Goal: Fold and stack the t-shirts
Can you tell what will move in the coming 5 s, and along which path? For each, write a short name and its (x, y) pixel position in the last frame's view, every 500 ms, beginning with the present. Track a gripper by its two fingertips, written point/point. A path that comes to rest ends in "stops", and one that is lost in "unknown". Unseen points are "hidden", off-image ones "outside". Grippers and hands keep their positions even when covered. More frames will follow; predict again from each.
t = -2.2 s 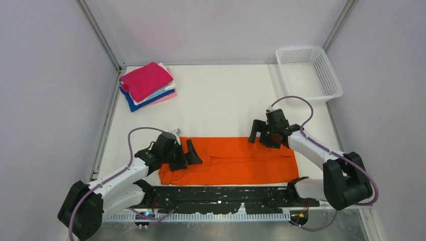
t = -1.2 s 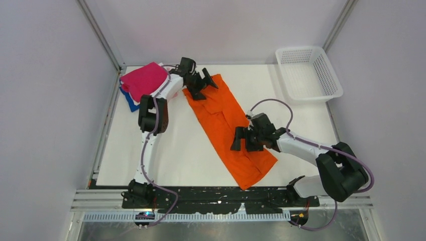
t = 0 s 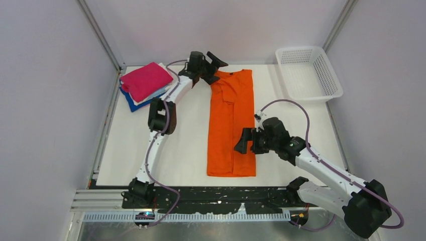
orange t-shirt: (232, 124) (232, 124) (232, 124) (232, 124) (231, 128) (230, 131) (229, 125) (229, 116) (229, 113) stops
robot's left gripper: (221, 76)/(228, 63) (208, 97)/(222, 90) (198, 163)/(213, 162) (205, 175)/(214, 174) (212, 175)/(212, 175) (211, 186)/(211, 186) (214, 162)/(214, 162) (213, 136)/(213, 136) (212, 120)/(212, 120) (211, 118)/(212, 117) (203, 107)/(216, 100)
robot's right gripper: (235, 149)/(249, 148) (244, 160)/(259, 161) (246, 170)/(259, 171) (249, 174)/(256, 175) (251, 176)/(251, 176) (251, 183)/(252, 183) (247, 166)/(247, 166) (248, 137)/(249, 137) (248, 120)/(249, 120) (247, 116)/(248, 116) (245, 101)/(255, 106)

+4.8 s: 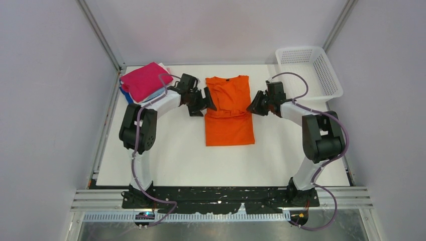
orange t-shirt: (229, 111) (229, 111) (229, 111) (229, 111) (229, 111) (229, 111) (229, 111) (229, 111) (224, 122) (221, 131) (220, 131)
robot's left gripper: (204, 115)/(216, 109) (198, 115)/(212, 109) (191, 140)/(205, 134) (192, 144)/(207, 138) (200, 145)/(209, 142) (205, 145)/(210, 144) (209, 144)/(209, 144) (209, 144)/(209, 144) (204, 153)/(204, 153) (195, 167)/(195, 167) (198, 145)/(198, 145)
robot's right gripper: (247, 109)/(251, 111) (243, 110)/(256, 115) (219, 123)/(232, 124) (219, 96)/(232, 98) (249, 125)/(262, 129) (252, 132)/(266, 136) (250, 138)/(262, 142) (250, 142)/(253, 143) (248, 151)/(248, 151) (240, 168)/(240, 168) (240, 144)/(241, 144)

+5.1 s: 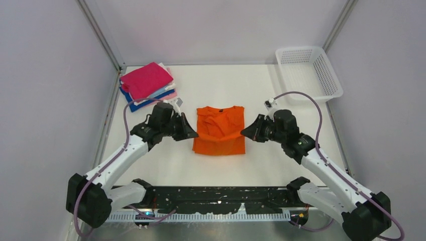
orange t-shirt: (220, 130) (221, 126) (222, 122) (221, 122) (221, 121) (220, 129) (218, 140) (215, 145) (215, 145) (211, 139) (201, 118)
robot's left gripper: (197, 135)/(197, 135) (200, 114)/(200, 114) (201, 103)/(201, 103) (198, 103)/(206, 98) (202, 102)/(214, 94) (206, 106)/(218, 98) (195, 129)/(209, 121) (185, 133)/(201, 127) (191, 145)/(203, 143) (198, 138)/(199, 138) (192, 104)/(192, 104)
robot's right gripper: (242, 133)/(242, 133) (243, 112)/(243, 112) (244, 105)/(244, 105) (238, 100)/(249, 105) (232, 98)/(243, 104) (227, 104)/(237, 110) (222, 125)/(232, 129) (239, 111)/(251, 115) (266, 124)/(281, 130) (270, 128)/(287, 135) (273, 127)/(290, 134)

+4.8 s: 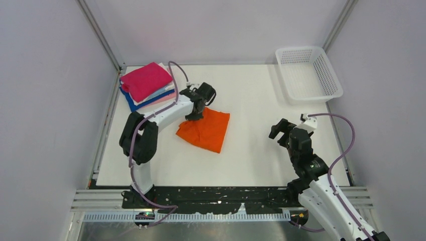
orange t-shirt: (204, 129) (194, 99) (170, 79) (162, 72) (155, 67) (149, 70) (144, 77) (142, 82) stops
robot's left gripper: (191, 119)/(192, 119) (184, 85)/(184, 85) (162, 63)/(162, 63) (156, 51)/(156, 50) (143, 52)/(143, 52) (133, 59)/(134, 59) (128, 76)/(128, 75) (117, 86)/(133, 77) (126, 67)/(142, 57) (161, 76)/(171, 66) (163, 73)/(174, 68)

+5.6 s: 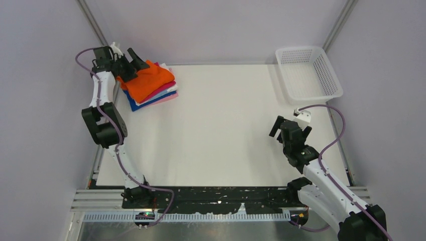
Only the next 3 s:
robot's left gripper: (139, 75)/(150, 65) (145, 76)/(152, 65) (148, 68)/(157, 59) (163, 68)/(172, 61) (170, 84)/(179, 75) (164, 93)/(179, 89) unknown

